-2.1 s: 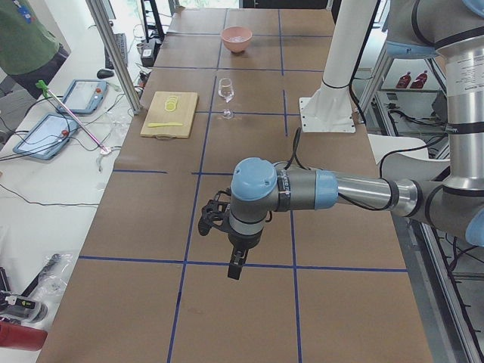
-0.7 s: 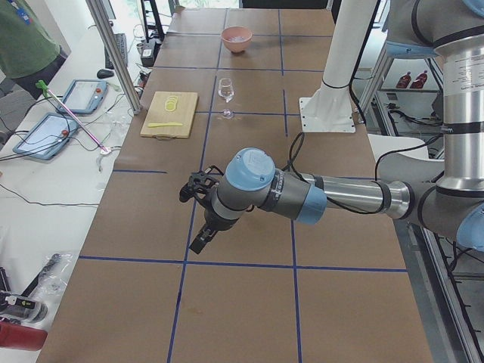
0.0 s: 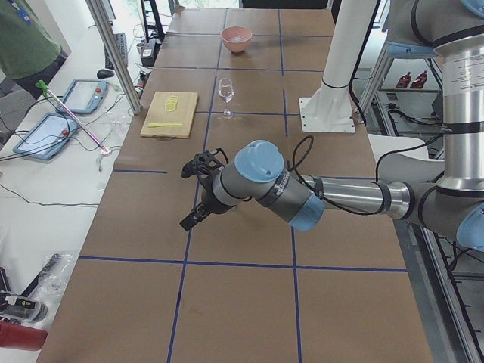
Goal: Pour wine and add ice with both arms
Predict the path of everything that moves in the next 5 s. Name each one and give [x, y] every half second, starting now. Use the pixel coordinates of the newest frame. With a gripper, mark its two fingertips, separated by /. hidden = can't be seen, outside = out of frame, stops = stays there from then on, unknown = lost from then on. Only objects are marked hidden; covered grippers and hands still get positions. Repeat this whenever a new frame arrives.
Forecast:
robot's left gripper: [185, 225]/[208, 207] [185, 223]/[208, 205] [185, 224]/[208, 206] [185, 223]/[207, 205] [186, 220]/[206, 200] [188, 199]/[205, 179] [188, 178]/[202, 160] [197, 173]/[208, 156] [208, 182]/[216, 163] [222, 197]/[225, 178] [228, 197]/[230, 179]
robot's right gripper: [242, 4]/outside [239, 9]/[237, 4] [237, 18]/[236, 12] [237, 25]/[236, 19] [243, 25]/[240, 18] [248, 14]/[245, 9] [249, 4]/outside stops

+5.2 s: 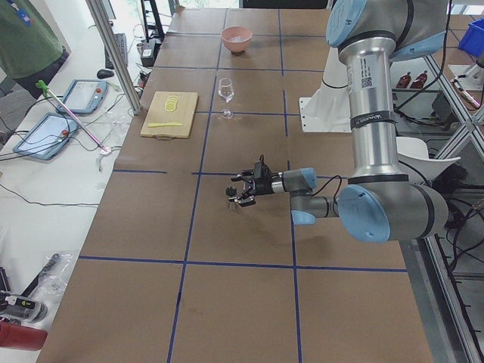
steel jigger: [231, 198] [231, 198] [231, 198] [231, 198] [231, 198] [231, 190] [231, 177] [232, 164] [235, 145] [240, 121] [245, 97]
robot's left gripper: [229, 199]/[231, 181] [229, 206]/[231, 188] [228, 205]/[230, 189] [227, 203]/[228, 192] [226, 202]/[227, 194] [226, 201]/[227, 196] [226, 194]/[227, 189] [227, 177]/[228, 173] [231, 147]/[233, 144] [239, 118]/[243, 116] [242, 102]/[246, 101]

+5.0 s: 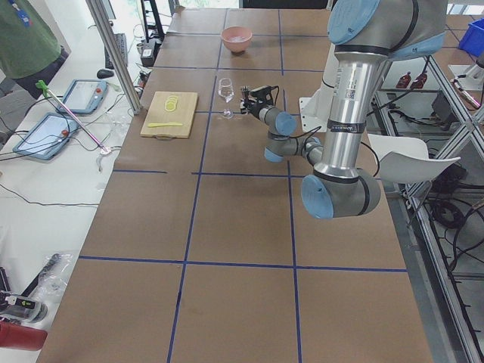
steel jigger: [245, 96] [239, 93] [234, 91] [228, 88] [228, 86] [228, 85] stops
robot's left gripper: [242, 101]/[246, 100] [235, 86]/[239, 85] [226, 90]/[230, 89] [225, 94]/[229, 93] [228, 92]/[231, 91] [227, 92]/[231, 91] [228, 91]/[232, 89] [228, 91]/[231, 90] [227, 91]/[231, 90] [228, 89]/[231, 88] [228, 87]/[232, 86]

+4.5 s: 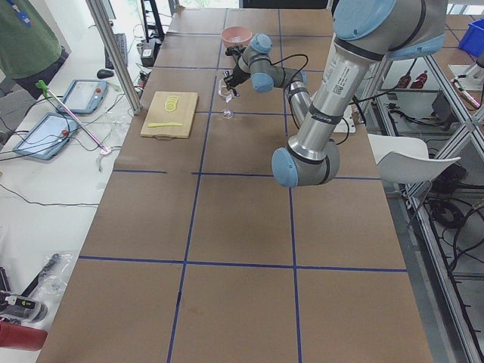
steel jigger: [230, 82] [230, 83] [231, 83] [232, 84] [232, 85] [232, 85] [232, 84] [232, 82] [222, 81] [213, 82] [211, 114]
robot's left gripper: [228, 90]/[231, 89] [228, 87]/[232, 86] [228, 88]/[232, 87] [229, 87]/[232, 87] [228, 87]/[232, 87] [228, 89]/[232, 89] [227, 89]/[231, 89] [228, 86]/[231, 87] [219, 85]/[223, 85] [211, 92]/[215, 92] [215, 122]/[218, 120]

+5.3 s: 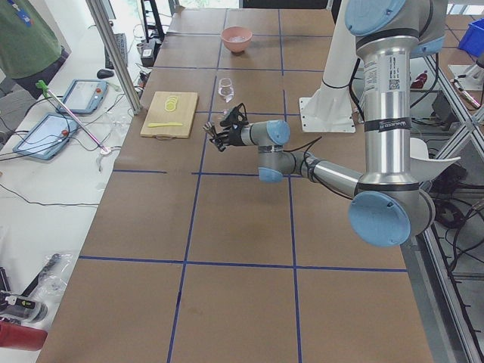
steel jigger: [210, 133] [215, 145] [220, 156] [224, 162] [229, 165] [234, 169] [236, 170] stops
robot's left gripper: [211, 140]/[214, 137] [213, 155]/[215, 151] [218, 162]/[219, 158] [220, 173]/[221, 169] [224, 172]/[224, 168] [229, 173]/[230, 169] [231, 174]/[232, 170] [231, 174]/[232, 170] [231, 174]/[232, 171] [232, 177]/[234, 167] [233, 177]/[236, 161]

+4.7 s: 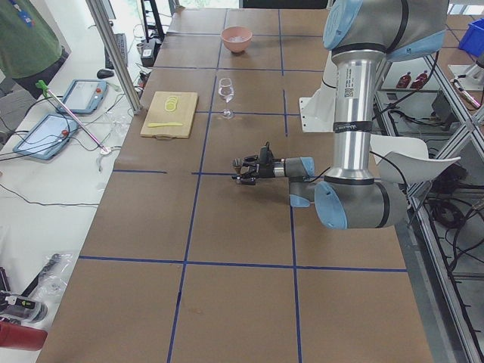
robot's left gripper: [232, 177]/[234, 166] [233, 176]/[237, 159] [234, 162]/[239, 145] [225, 151]/[235, 136] [196, 178]/[213, 168] [178, 219]/[199, 207] [174, 259]/[191, 237] [183, 264]/[198, 240] stops
robot's right gripper: [249, 2]/outside [249, 2]/outside [249, 2]/outside [247, 2]/outside [246, 0]/outside [244, 5]/outside [244, 17]/[245, 12] [240, 28]/[241, 22] [237, 37]/[238, 32] [236, 41]/[236, 36] [235, 42]/[236, 37]

